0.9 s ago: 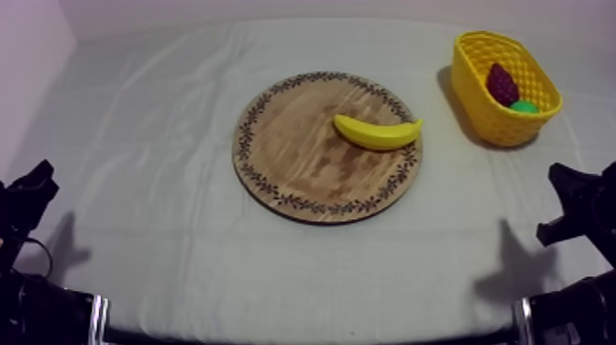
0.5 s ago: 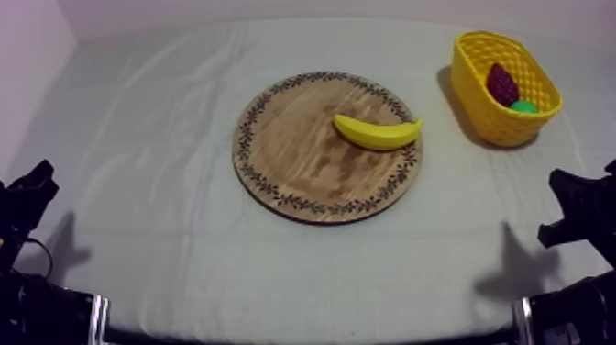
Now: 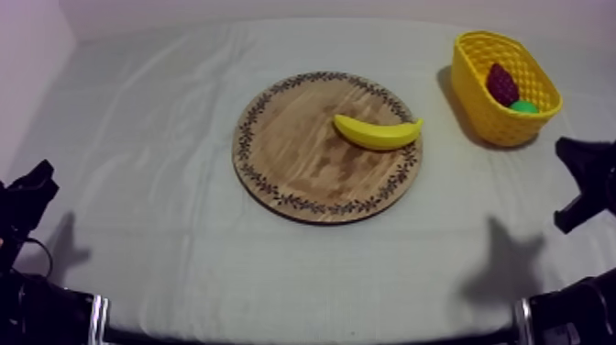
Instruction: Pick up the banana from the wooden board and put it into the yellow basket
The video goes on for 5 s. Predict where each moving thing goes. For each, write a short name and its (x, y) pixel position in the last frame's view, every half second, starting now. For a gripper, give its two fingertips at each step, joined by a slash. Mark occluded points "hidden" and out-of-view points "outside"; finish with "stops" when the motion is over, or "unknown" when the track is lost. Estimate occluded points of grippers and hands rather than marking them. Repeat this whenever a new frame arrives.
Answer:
robot's right gripper: (569, 157)/(569, 157) (533, 68)/(534, 67) (476, 36)/(476, 36) (429, 63)/(429, 62) (428, 104)/(433, 47) (426, 123)/(430, 54) (403, 136)/(409, 74) (391, 151)/(398, 96) (378, 161)/(386, 109) (378, 155)/(385, 118) (379, 156)/(383, 133)

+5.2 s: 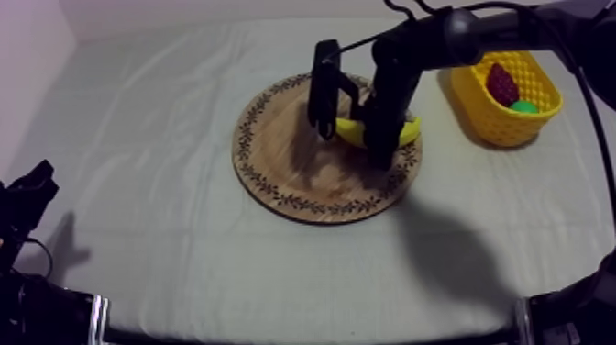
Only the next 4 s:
yellow banana: (377, 136) (417, 86) (477, 49) (505, 55) (500, 76) (486, 86) stops
robot's right gripper: (380, 154)/(384, 133) (409, 107)/(415, 87) (479, 59)/(488, 41) (511, 76)/(520, 60) (508, 92)/(522, 70) (517, 80)/(527, 72) (546, 119)/(554, 115) (558, 197)/(567, 192) (568, 192)/(578, 188)

